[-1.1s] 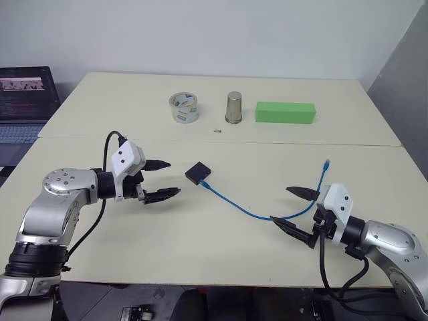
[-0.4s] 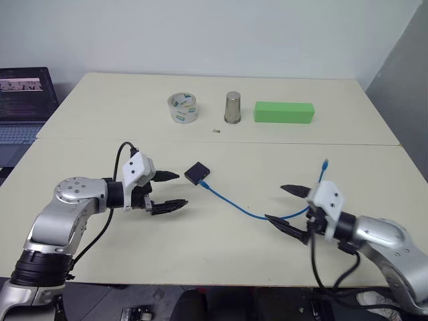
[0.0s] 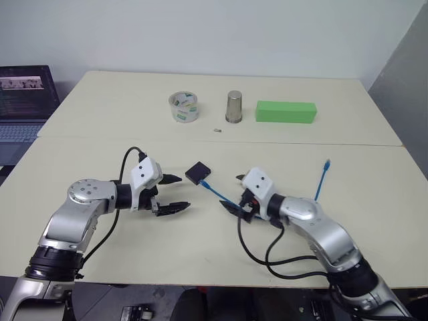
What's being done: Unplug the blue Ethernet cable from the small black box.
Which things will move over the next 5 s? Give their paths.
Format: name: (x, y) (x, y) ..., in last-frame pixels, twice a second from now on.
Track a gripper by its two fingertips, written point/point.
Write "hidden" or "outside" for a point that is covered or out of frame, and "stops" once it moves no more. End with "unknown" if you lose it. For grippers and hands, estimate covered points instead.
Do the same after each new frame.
small black box: (197, 173) (197, 173) (207, 171) (217, 168) (217, 171) (217, 175) (221, 179) (226, 183) (228, 183) stops
blue Ethernet cable: (272, 197) (272, 197) (278, 197) (291, 196) (294, 194) (298, 192) (300, 193) (301, 194) stops
left gripper: (182, 179)/(191, 204) (174, 177)/(183, 199) (175, 173)/(185, 194) (191, 171)/(199, 186) (205, 173)/(209, 183) (219, 174)/(219, 179) (223, 178)/(223, 183) (227, 181)/(227, 187) (230, 181)/(229, 187) stops
right gripper: (236, 177)/(219, 201) (208, 178)/(196, 193) (219, 181)/(217, 184) (233, 176)/(231, 180) (234, 176)/(234, 181) (236, 176)/(237, 182) (239, 177)/(237, 190) (242, 179)/(238, 197) (243, 183)/(239, 196) (244, 187)/(242, 193) (243, 191)/(242, 195)

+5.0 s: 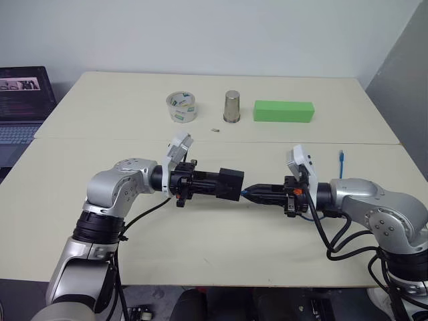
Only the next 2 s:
small black box: (230, 185) (221, 189) (221, 172) (205, 162) (186, 155)
blue Ethernet cable: (304, 195) (312, 197) (330, 188) stops
left gripper: (231, 183)/(230, 189) (224, 187)/(222, 194) (225, 170)/(224, 177) (205, 161)/(211, 169) (182, 153)/(196, 162)
right gripper: (243, 191)/(242, 195) (257, 195)/(257, 199) (285, 162)/(282, 166) (273, 166)/(267, 176) (258, 170)/(249, 189)

